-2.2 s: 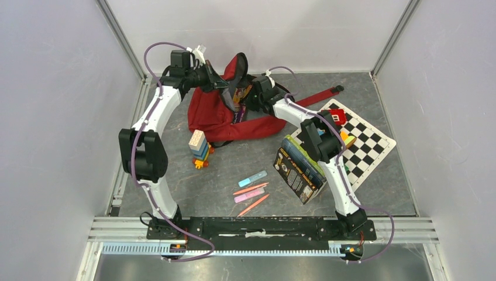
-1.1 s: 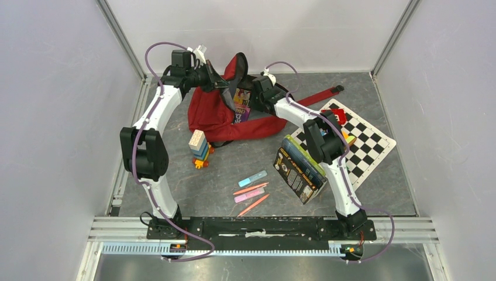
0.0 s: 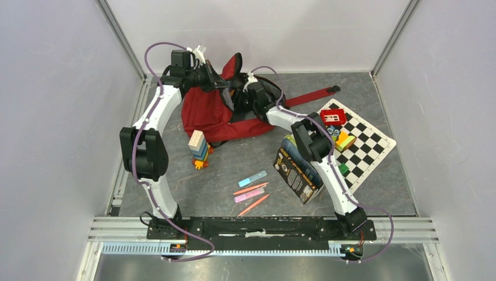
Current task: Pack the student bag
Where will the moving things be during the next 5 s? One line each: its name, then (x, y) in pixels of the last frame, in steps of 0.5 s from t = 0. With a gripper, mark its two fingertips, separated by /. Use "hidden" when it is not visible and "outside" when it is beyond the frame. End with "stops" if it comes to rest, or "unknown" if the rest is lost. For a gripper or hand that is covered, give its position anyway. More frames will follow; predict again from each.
green book: (305, 161) (305, 161) (305, 161) (305, 161) (305, 161) (305, 161) (307, 159) (308, 157) (310, 155) (311, 153) (314, 135)
robot's right gripper: (225, 106)/(231, 106) (243, 80)/(256, 76) (289, 109)/(301, 104) (297, 138)/(308, 133) (298, 146)/(308, 141) (297, 148)/(307, 143) (300, 146)/(309, 141) (301, 145)/(309, 141) (302, 151)/(310, 147) (304, 150)/(307, 148) (314, 136)/(318, 134)

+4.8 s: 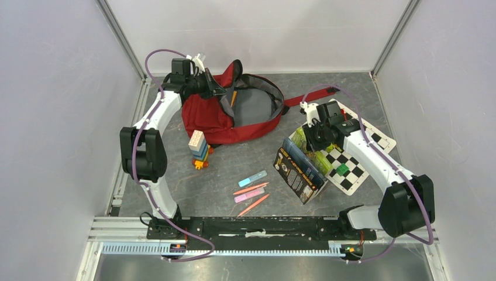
red backpack: (231, 109) (231, 109) (231, 109) (230, 108) (229, 106) (229, 106) (225, 106) (224, 106) (222, 106) (219, 107) (217, 107)
green book: (312, 151) (319, 105) (270, 93) (247, 92) (240, 93) (239, 100) (233, 102) (232, 102) (227, 102) (222, 101) (218, 101)
robot's right gripper: (308, 148)/(311, 146) (319, 97)/(324, 97) (275, 86)/(278, 86) (252, 87)/(255, 88) (242, 88)/(244, 90) (243, 99)/(245, 101) (230, 100)/(234, 103) (236, 102)/(243, 105) (231, 105)/(237, 108) (218, 105)/(224, 107) (236, 89)/(247, 90)

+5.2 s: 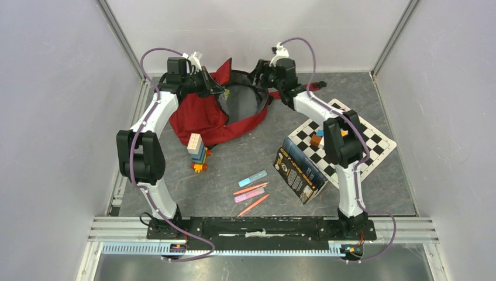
red backpack: (217, 107) (219, 107) (227, 106) (242, 106) stops
green book: (218, 101) (220, 101) (231, 102) (246, 103) stops
dark blue book: (303, 165) (303, 165) (303, 165) (303, 165) (303, 165) (303, 165) (303, 165) (304, 145) (306, 124) (301, 107) (274, 104)
robot's right gripper: (247, 78)/(259, 78) (257, 90)/(269, 89) (279, 103)/(279, 103) (304, 109)/(306, 109) (291, 109)/(307, 104) (291, 150)/(301, 142) (293, 159)/(303, 153) (302, 157)/(303, 156) (316, 147)/(318, 146) (304, 95)/(306, 95) (279, 96)/(281, 97)

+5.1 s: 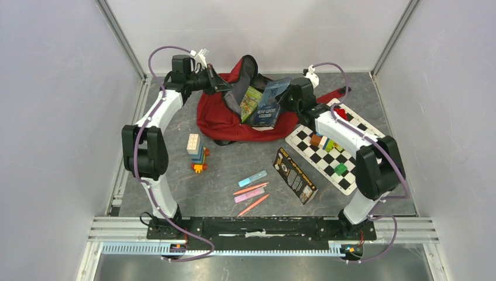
red backpack: (245, 106) (245, 106) (244, 108) (240, 107) (236, 106) (235, 106) (233, 105) (234, 105) (232, 104) (230, 102) (229, 101)
dark blue book: (270, 103) (264, 86) (260, 104) (256, 104) (249, 102) (247, 103) (247, 104) (245, 92) (243, 99) (238, 95) (235, 95)
robot's right gripper: (278, 98)/(280, 98) (271, 80)/(272, 82) (269, 100)/(270, 101) (265, 103)/(266, 104) (249, 94)/(250, 95) (251, 101)/(252, 102) (254, 102)/(256, 103) (247, 89)/(248, 91) (247, 98)/(248, 99) (233, 92)/(234, 93) (226, 94)/(229, 95)

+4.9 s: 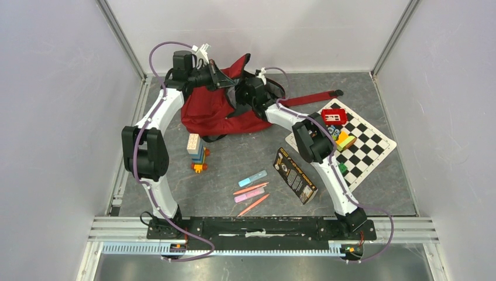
dark blue book: (235, 95) (236, 96) (236, 98) (237, 99) (237, 99) (237, 99) (229, 98) (224, 98) stops
robot's left gripper: (236, 83)/(236, 83) (233, 85)/(233, 85) (232, 85)/(232, 85) (232, 85)/(232, 85) (232, 85)/(232, 85) (232, 85)/(232, 85) (231, 85)/(231, 85) (231, 86)/(231, 86) (225, 86)/(225, 86) (219, 87)/(219, 87) (218, 89)/(218, 89)
robot's right gripper: (226, 92)/(227, 93) (232, 98)/(240, 102) (235, 98)/(239, 100) (244, 100)/(252, 104) (238, 99)/(246, 103) (245, 103)/(254, 107) (229, 97)/(235, 100) (223, 95)/(232, 99) (246, 74)/(261, 73) (267, 112)/(281, 103) (277, 156)/(288, 147)

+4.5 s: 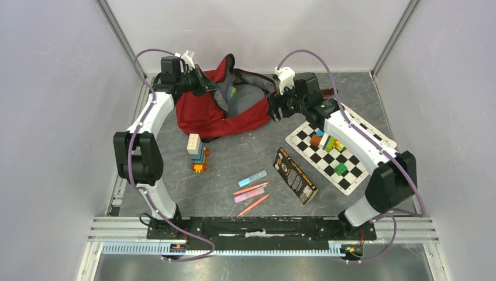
black book with yellow print: (295, 175) (295, 175) (295, 175) (295, 175) (294, 161) (269, 109) (252, 90) (240, 89) (235, 90) (233, 93) (233, 97)
robot's right gripper: (268, 112)/(281, 104) (277, 156)/(289, 147) (281, 166)/(290, 159) (288, 165)/(290, 164) (290, 150)/(293, 149) (271, 96)/(273, 96) (257, 79)/(260, 80) (248, 80)/(250, 81) (236, 82)/(238, 84) (233, 91)/(235, 92) (235, 96)/(236, 97)

